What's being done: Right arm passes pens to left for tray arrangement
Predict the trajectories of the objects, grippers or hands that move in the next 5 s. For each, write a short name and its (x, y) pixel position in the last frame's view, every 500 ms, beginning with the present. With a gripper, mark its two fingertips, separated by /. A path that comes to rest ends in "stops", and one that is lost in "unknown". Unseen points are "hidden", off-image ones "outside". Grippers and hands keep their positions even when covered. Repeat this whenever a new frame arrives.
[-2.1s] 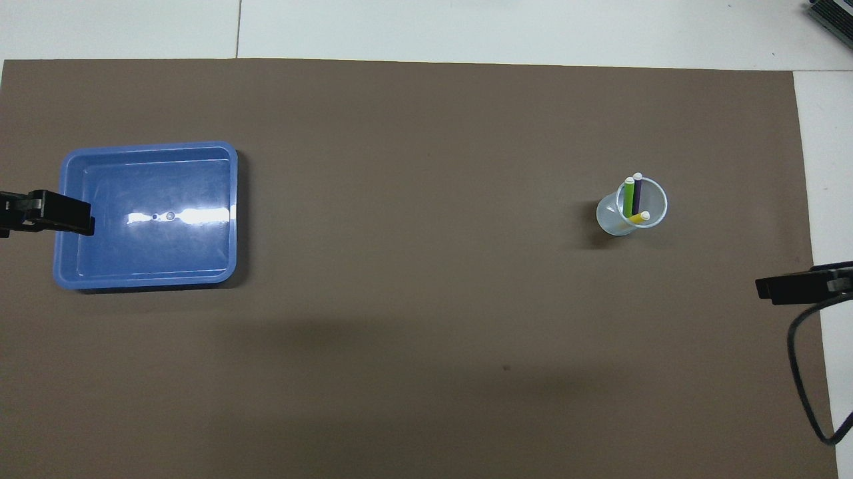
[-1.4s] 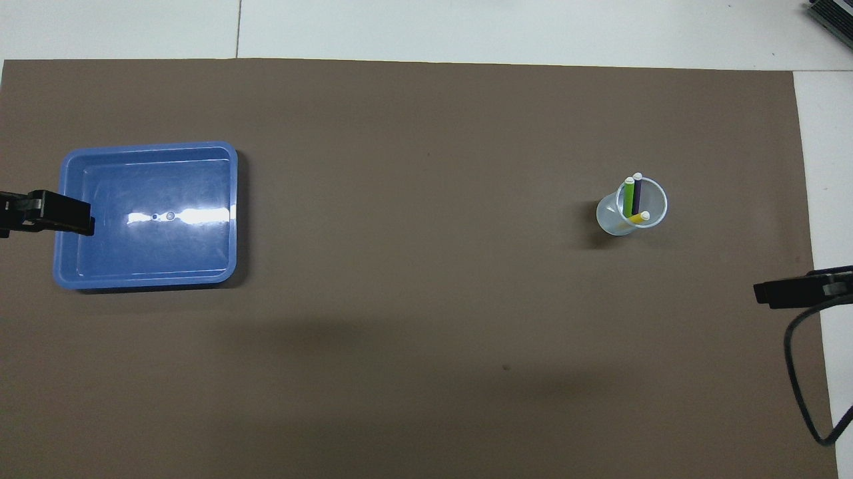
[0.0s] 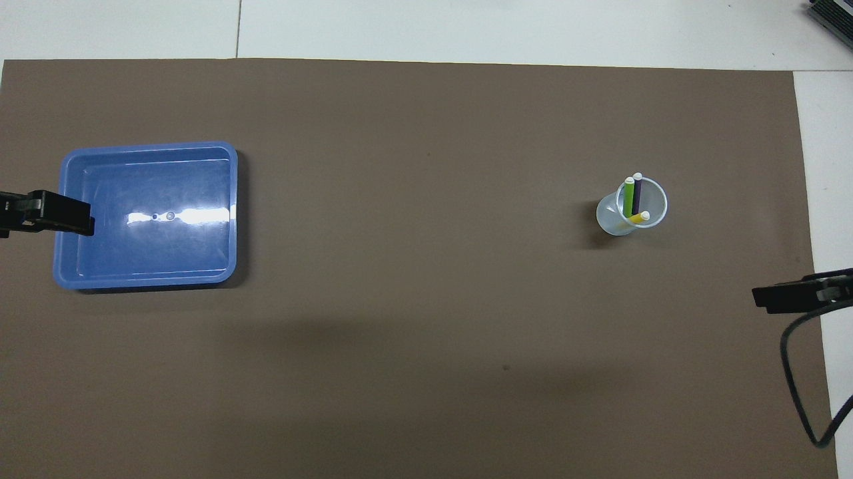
yellow pen: (632, 221) (632, 221) (632, 221) (632, 221) (632, 221) (632, 221) (632, 221) (632, 221) (632, 220) (633, 215) (657, 209)
robot's right gripper: (832, 282)/(761, 297) (824, 275)/(753, 290) (794, 254)/(728, 272) (730, 217)/(674, 233) (686, 213)/(637, 224) (665, 214)/(630, 222) (652, 213)/(625, 220) (647, 214)/(626, 219) (642, 216)/(631, 218) (645, 214)/(636, 216) (684, 199)/(673, 201)

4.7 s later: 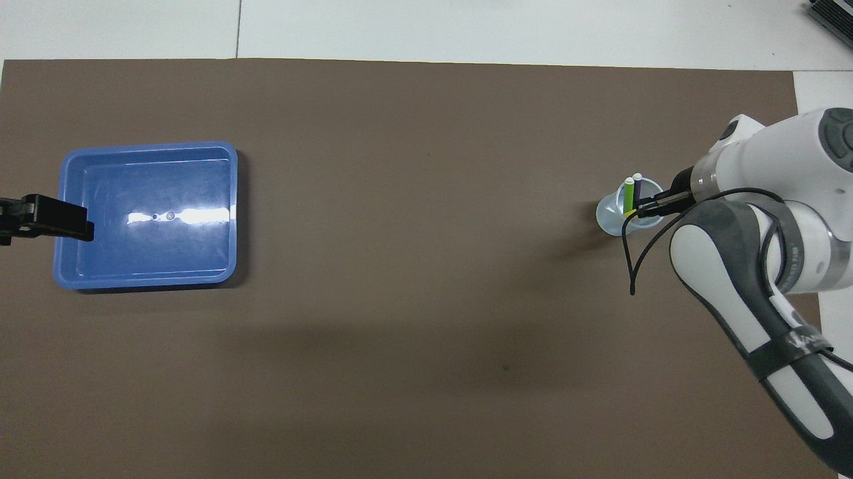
yellow pen: (636, 213) (662, 207) (645, 206) (513, 188) (386, 172) (372, 176) (362, 179) (350, 182) (349, 184) (347, 185) (323, 193)
robot's left gripper: (85, 231)/(6, 236) (95, 233)/(18, 237) (103, 238)/(33, 247) (141, 243)/(85, 266) (193, 212)/(161, 260) (245, 168)/(232, 226) (302, 135)/(301, 195) (337, 146)/(337, 201) (352, 166)/(350, 200) (350, 173)/(350, 187) (332, 179)/(331, 190)
robot's right gripper: (650, 210)/(641, 212) (700, 197)/(689, 199) (674, 198)/(663, 198) (513, 185)/(503, 179) (400, 177)/(393, 167) (391, 179)/(385, 169) (375, 185)/(369, 175) (369, 188)/(363, 178) (369, 189)/(363, 179) (367, 191)/(361, 181) (383, 200)/(361, 161)

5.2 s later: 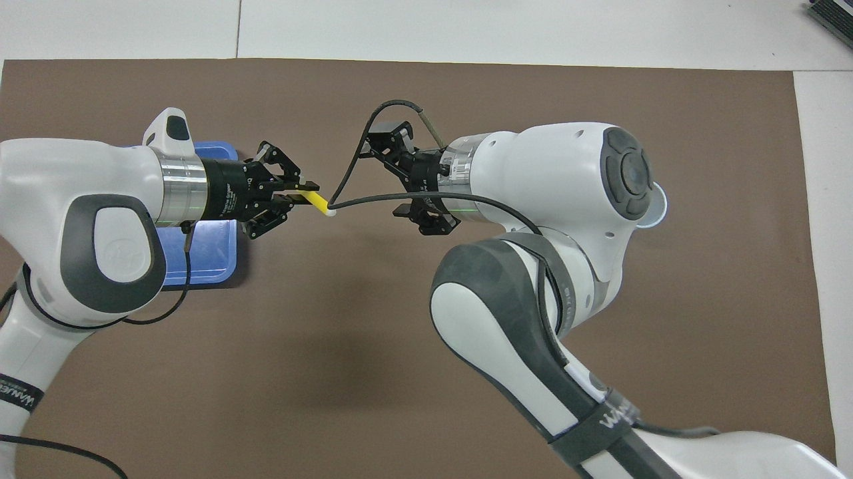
yellow pen: (311, 197) (250, 212) (166, 203) (111, 193) (99, 192) (95, 203) (97, 211) stops
robot's left gripper: (311, 186)/(307, 196) (259, 203)/(251, 209) (172, 197)/(161, 198) (119, 187)/(109, 187) (104, 189)/(95, 189) (97, 200)/(88, 200) (101, 209)/(91, 209) (105, 209)/(86, 209) (111, 208)/(79, 208) (108, 184)/(58, 183) (116, 180)/(66, 184)
robot's right gripper: (400, 207)/(368, 155) (537, 205)/(484, 175) (716, 214)/(651, 210) (763, 223)/(697, 219) (740, 235)/(676, 235) (715, 213)/(659, 219) (674, 202)/(623, 204) (668, 209)/(617, 198) (663, 195)/(614, 183) (654, 185)/(615, 176) (637, 184)/(609, 178)

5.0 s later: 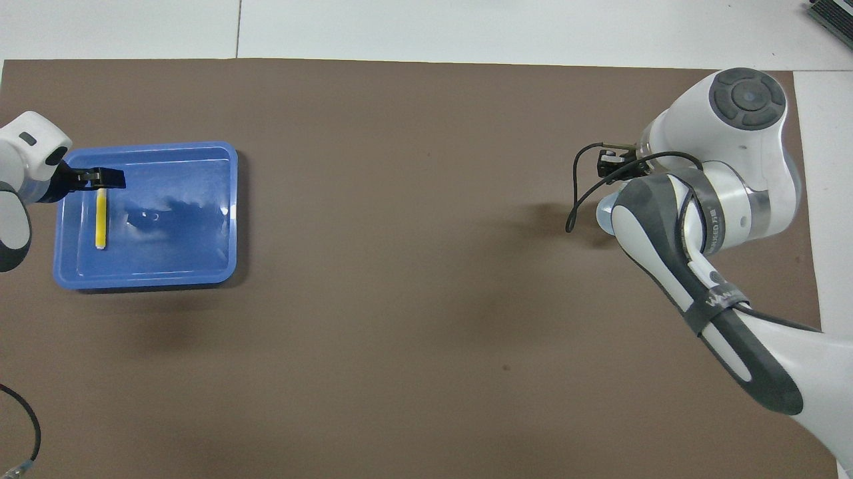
robot's left gripper: (118, 181)/(68, 185) (136, 191)/(89, 202) (148, 196)/(105, 215) (153, 207)/(110, 232) (164, 215)/(122, 243) (180, 218)/(141, 250) (187, 228)/(147, 262) (203, 238)/(162, 275) (209, 239)/(169, 280) (223, 241)/(185, 286) (232, 237)/(197, 286)

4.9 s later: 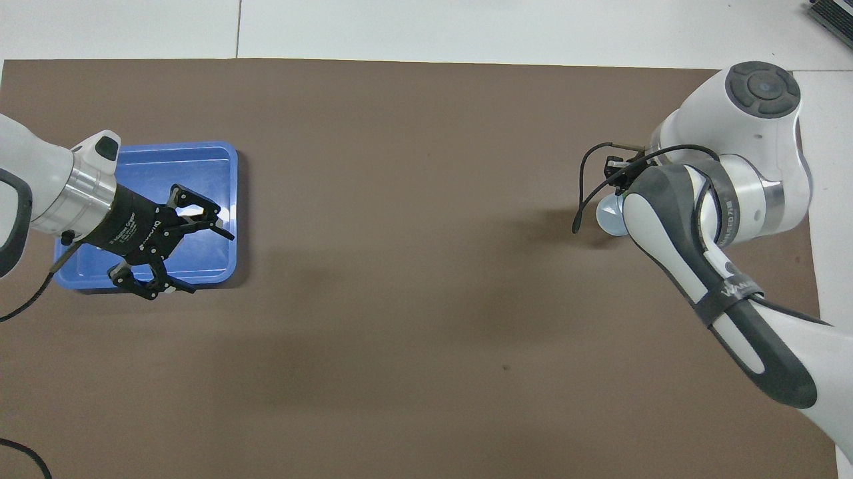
green pen: (628, 201) (628, 200) (632, 201) (645, 205) (655, 207) (619, 210) (532, 208) (449, 206) (416, 206) stops
robot's left gripper: (228, 236)/(192, 285) (245, 236)/(212, 288) (248, 235)/(215, 289) (258, 237)/(230, 294) (267, 216)/(252, 275) (297, 196)/(294, 253) (328, 182)/(333, 238) (371, 177)/(380, 233) (398, 184)/(408, 238) (383, 180)/(393, 231) (405, 187)/(415, 235)
robot's right gripper: (633, 194)/(618, 190) (633, 193)/(622, 190) (637, 196)/(626, 194) (655, 200)/(644, 198) (681, 203)/(669, 201) (646, 199)/(635, 196) (546, 206)/(536, 200) (450, 202)/(441, 195) (434, 204)/(425, 196) stops

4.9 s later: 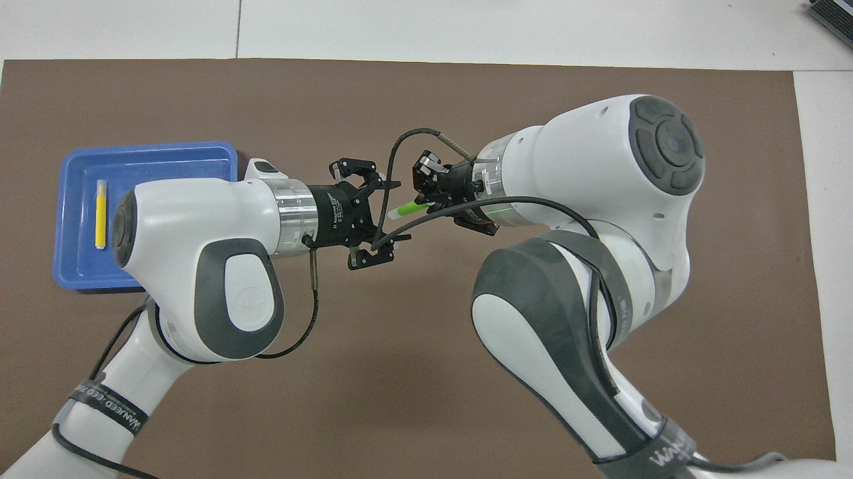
green pen: (414, 206) (414, 209) (413, 210) (403, 210) (377, 219) (351, 245) (265, 233) (197, 219) (149, 209) stops
robot's left gripper: (396, 184)/(406, 233) (411, 195)/(418, 228) (415, 202)/(417, 213) (405, 202)/(407, 213) (388, 211)/(387, 222) (361, 236)/(357, 246) (277, 230)/(269, 235) (196, 209)/(186, 210) (155, 208)/(146, 209) stops
robot's right gripper: (431, 206)/(421, 198) (431, 206)/(421, 198) (431, 208)/(421, 201) (432, 209)/(416, 196) (488, 213)/(440, 174) (642, 208)/(581, 193) (765, 246)/(699, 242) (761, 263)/(693, 261) (756, 264)/(690, 261) (728, 242)/(668, 244) (690, 193)/(635, 201)

